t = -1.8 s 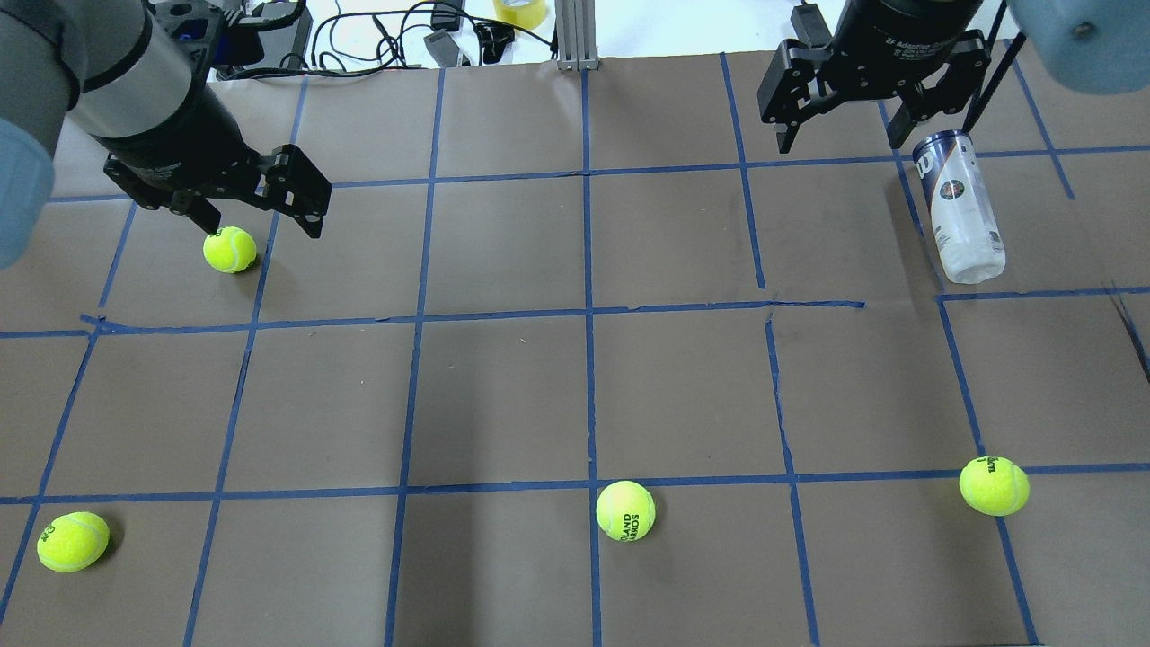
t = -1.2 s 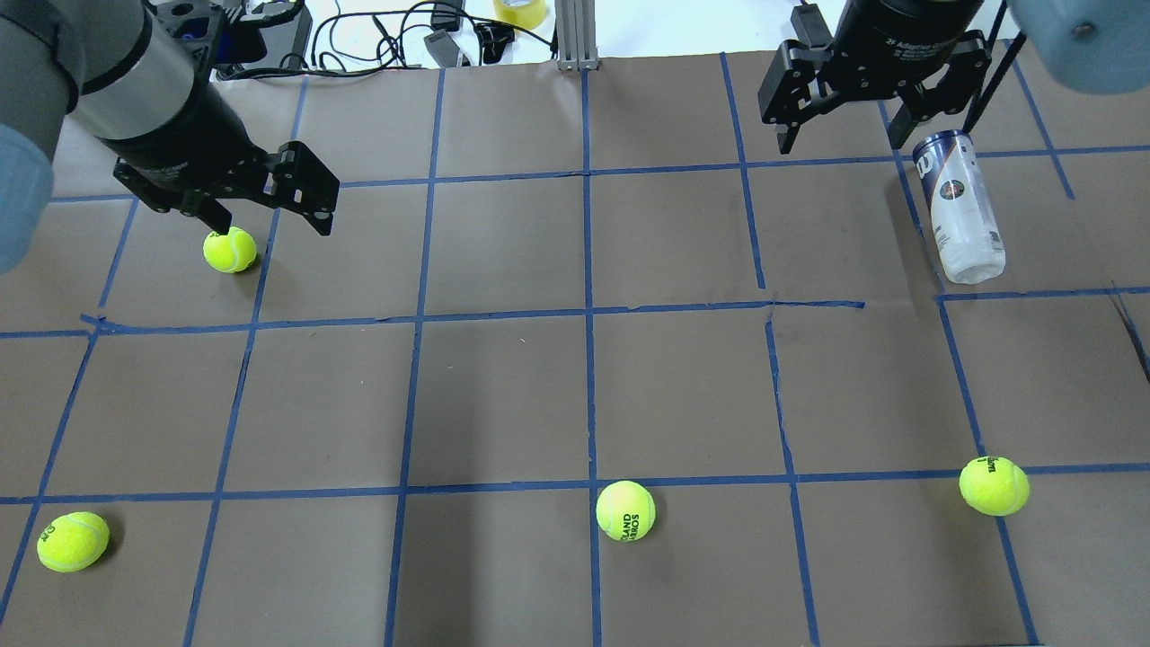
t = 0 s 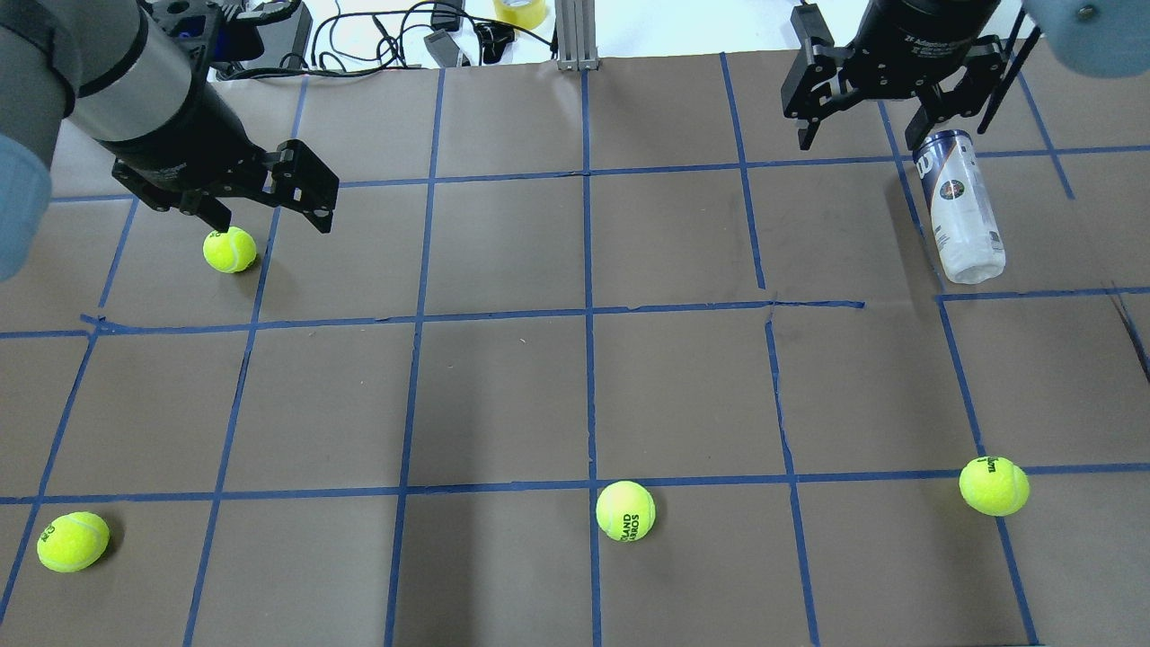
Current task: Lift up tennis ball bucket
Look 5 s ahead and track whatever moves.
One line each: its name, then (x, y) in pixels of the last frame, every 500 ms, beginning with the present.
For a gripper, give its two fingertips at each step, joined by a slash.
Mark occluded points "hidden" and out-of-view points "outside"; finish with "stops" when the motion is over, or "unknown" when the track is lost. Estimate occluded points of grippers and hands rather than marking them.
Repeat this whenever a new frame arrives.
white and navy tennis ball can: (960, 207) (960, 207) (960, 207) (960, 207) (962, 207) (963, 202) (963, 192) (963, 183) (919, 154) (802, 164) (683, 177)
robot's left gripper: (232, 225)/(324, 224) (231, 225)/(324, 223) (231, 225)/(324, 223) (230, 225)/(323, 223) (231, 225)/(324, 223) (228, 221)/(321, 220) (229, 224)/(322, 222) (225, 228)/(318, 226) (222, 228)/(316, 228) (175, 220)/(269, 217) (151, 222)/(245, 222)
robot's right gripper: (808, 142)/(906, 143) (884, 131)/(973, 139) (929, 147)/(1003, 150) (935, 169)/(1003, 168) (932, 196)/(996, 194) (929, 209)/(991, 208) (931, 210)/(985, 209) (937, 197)/(972, 195) (884, 164)/(920, 155) (782, 175)/(811, 156) (661, 199)/(682, 173)

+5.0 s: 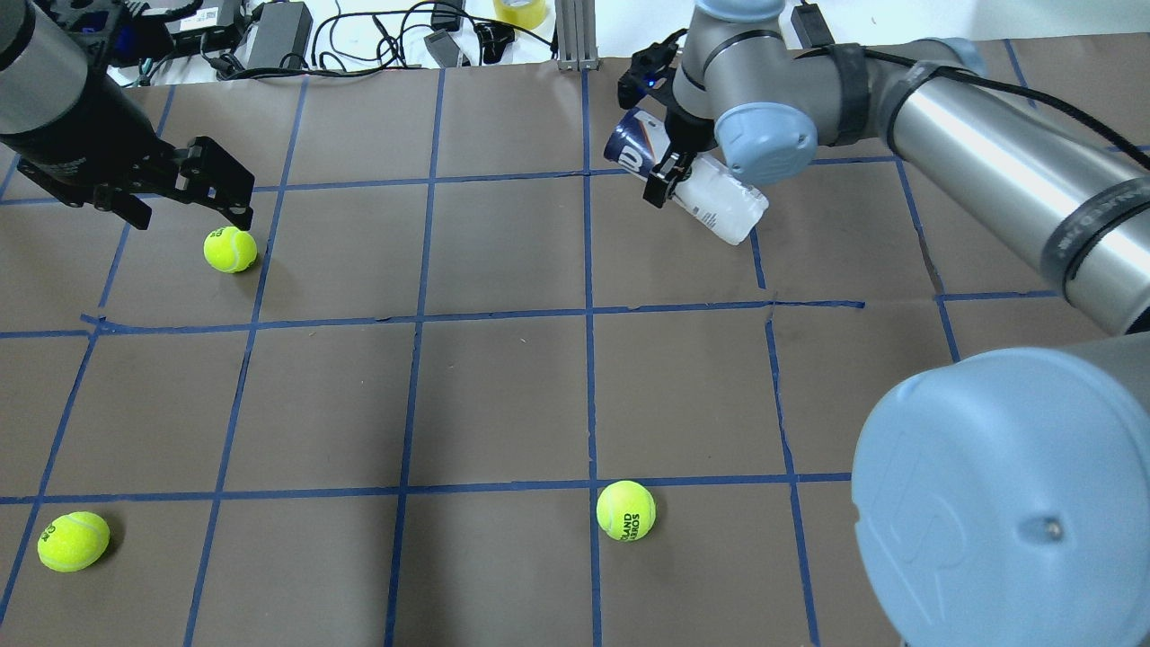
white and navy tennis ball can: (686, 176) (583, 217) (530, 256) (500, 284) (494, 291) stops
robot's left gripper: (152, 222)/(245, 222) (129, 224)/(223, 221) (109, 226)/(203, 223) (107, 226)/(202, 223) (108, 227)/(202, 224) (107, 226)/(201, 223) (110, 225)/(204, 222) (110, 226)/(204, 222) (124, 238)/(215, 234) (238, 261)/(306, 246) (321, 251)/(371, 239)
robot's right gripper: (665, 198)/(686, 172) (569, 238)/(585, 207) (517, 285)/(528, 251) (495, 305)/(504, 270) (487, 317)/(499, 268) (484, 324)/(498, 268) (482, 320)/(496, 263) (498, 292)/(516, 233) (581, 222)/(609, 167) (722, 172)/(768, 123) (800, 161)/(871, 119)

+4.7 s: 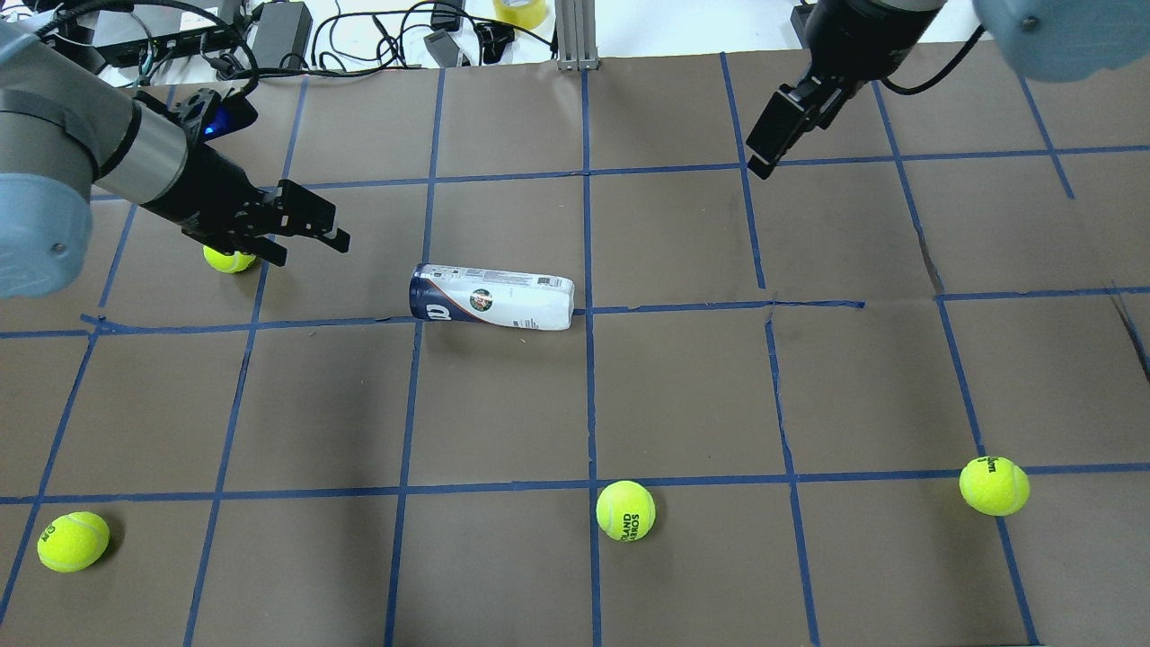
white and navy tennis ball can: (492, 298) (492, 298) (492, 298) (492, 298) (492, 298) (491, 285) (464, 248) (431, 212) (441, 208) (451, 204) (454, 204)
robot's left gripper: (284, 258)/(343, 244) (341, 250)/(387, 241) (376, 257)/(414, 246) (404, 273)/(438, 259) (420, 291)/(453, 277) (440, 286)/(453, 279) (432, 232)/(435, 231) (408, 166)/(408, 166) (424, 161)/(424, 161) (457, 177)/(457, 177) (450, 186)/(473, 186)
robot's right gripper: (758, 170)/(814, 125) (826, 157)/(907, 119) (836, 156)/(937, 142) (842, 159)/(952, 162) (853, 166)/(966, 173) (844, 168)/(956, 179) stops

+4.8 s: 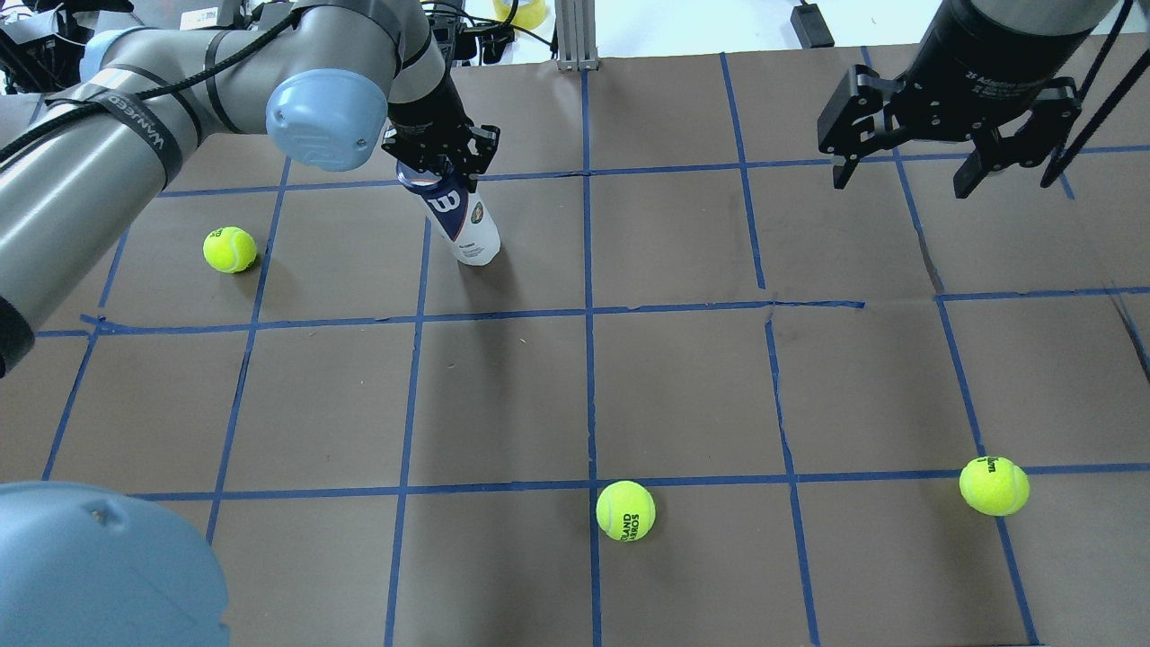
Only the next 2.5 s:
robot's left gripper: (460, 185)/(464, 185) (426, 170)/(489, 171) (384, 141)/(463, 140) (256, 128)/(348, 123) (194, 167)/(288, 157) (201, 187)/(295, 178)
robot's right gripper: (841, 180)/(952, 189) (828, 165)/(937, 173) (797, 159)/(904, 162) (796, 149)/(902, 153) stops

